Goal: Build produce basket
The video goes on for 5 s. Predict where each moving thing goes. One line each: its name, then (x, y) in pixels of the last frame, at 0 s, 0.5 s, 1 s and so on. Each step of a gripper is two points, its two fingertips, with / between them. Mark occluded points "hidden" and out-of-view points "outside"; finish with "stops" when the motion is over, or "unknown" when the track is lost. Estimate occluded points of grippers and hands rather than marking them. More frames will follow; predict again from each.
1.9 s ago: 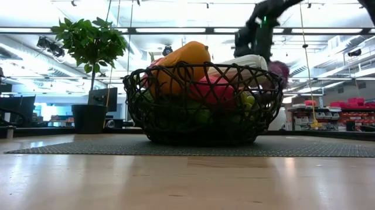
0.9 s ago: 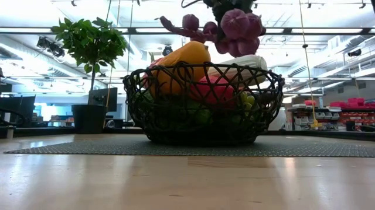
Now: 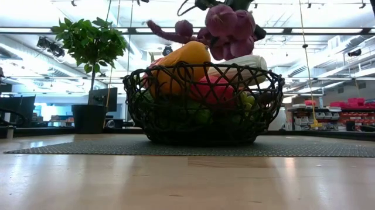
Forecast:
purple onion bunch: (219, 34) (217, 53) (219, 58) (219, 58) (219, 57) (221, 55) stops
robot's left gripper: (149, 1)/outside outside outside outside outside outside outside outside outside outside outside
robot's right gripper: (213, 45)/(224, 52) (217, 51)/(231, 58) (218, 49)/(239, 59) (223, 43)/(244, 55) (221, 40)/(241, 53) (218, 32)/(238, 47) (219, 10)/(236, 25) outside outside outside outside

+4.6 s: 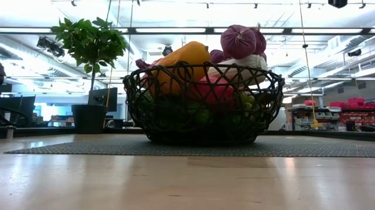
robot's right gripper: outside outside outside outside (299, 11)/(299, 11) (294, 20)/(294, 20) (292, 34)/(292, 34) stops

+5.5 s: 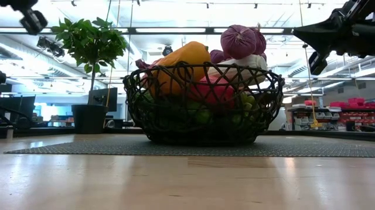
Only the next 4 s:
robot's left gripper: outside (75, 13)/(75, 13) (95, 45)/(95, 45) (94, 49)/(94, 49) stops

